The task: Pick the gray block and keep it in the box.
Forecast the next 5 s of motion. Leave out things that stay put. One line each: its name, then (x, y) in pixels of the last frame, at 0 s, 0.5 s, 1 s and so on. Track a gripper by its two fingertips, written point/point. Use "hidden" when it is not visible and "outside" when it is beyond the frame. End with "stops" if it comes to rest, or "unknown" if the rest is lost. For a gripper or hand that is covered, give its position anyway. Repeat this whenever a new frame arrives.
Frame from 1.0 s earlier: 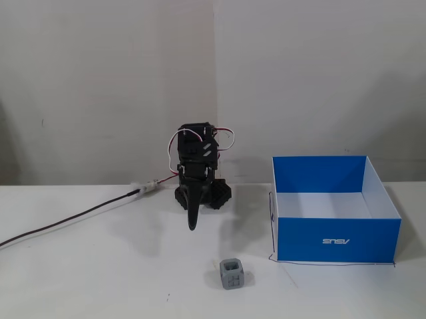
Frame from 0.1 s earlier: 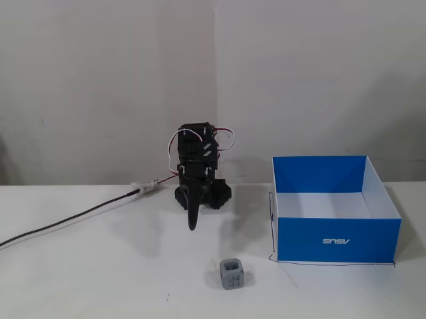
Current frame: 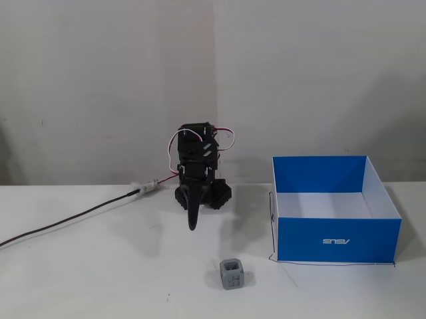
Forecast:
gray block: (232, 274) (232, 274) (232, 274) (229, 268) (226, 262) (233, 254) (282, 235) (330, 217) (359, 206) stops
gripper: (194, 228)/(194, 228) (192, 229)/(192, 229) (214, 217)/(215, 216) (230, 250)/(237, 259) (228, 276)/(233, 288) (220, 256)/(222, 262) (277, 172)/(285, 168) (311, 165)/(320, 159) (300, 164)/(307, 160) (220, 185)/(220, 185) (207, 217)/(207, 217)

